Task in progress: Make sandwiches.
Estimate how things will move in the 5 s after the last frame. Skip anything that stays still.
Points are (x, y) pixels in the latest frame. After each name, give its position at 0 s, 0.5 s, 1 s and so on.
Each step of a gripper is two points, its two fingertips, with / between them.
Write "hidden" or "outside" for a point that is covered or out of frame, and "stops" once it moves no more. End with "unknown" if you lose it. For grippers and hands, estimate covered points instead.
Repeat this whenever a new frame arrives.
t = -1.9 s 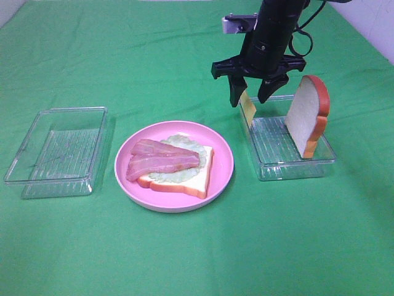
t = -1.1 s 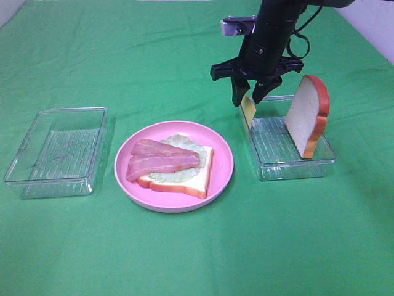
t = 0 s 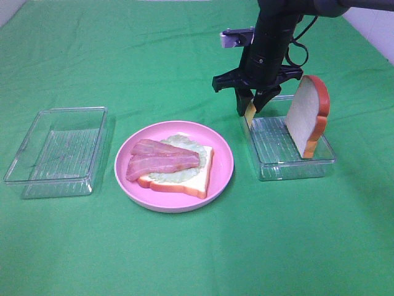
yellow cheese slice: (249, 110) (249, 111) (227, 96) (192, 99) (151, 135) (158, 154) (166, 159) stops
black robot gripper: (241, 116)/(257, 112) (247, 115)/(251, 113) (227, 97)/(230, 95) (192, 97)/(196, 95) (152, 132)/(156, 130) (159, 146)/(172, 142) (169, 143)/(200, 136) (214, 103)/(246, 95) (247, 102)/(278, 96) (280, 101)/(309, 96) (300, 96)/(321, 92)

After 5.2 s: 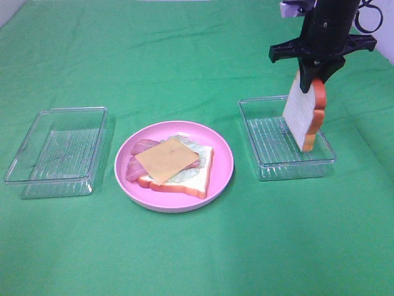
white bread slice: (305, 110) (258, 77) (180, 108) (148, 135) (151, 146) (156, 150) (162, 154) stops
black robot gripper: (305, 92)/(319, 88) (266, 57)/(283, 53) (194, 88)/(207, 92) (163, 116)/(175, 123) (180, 127)/(197, 131) (213, 127)/(242, 126) (247, 127)/(287, 121) (311, 168)/(353, 160) outside outside outside

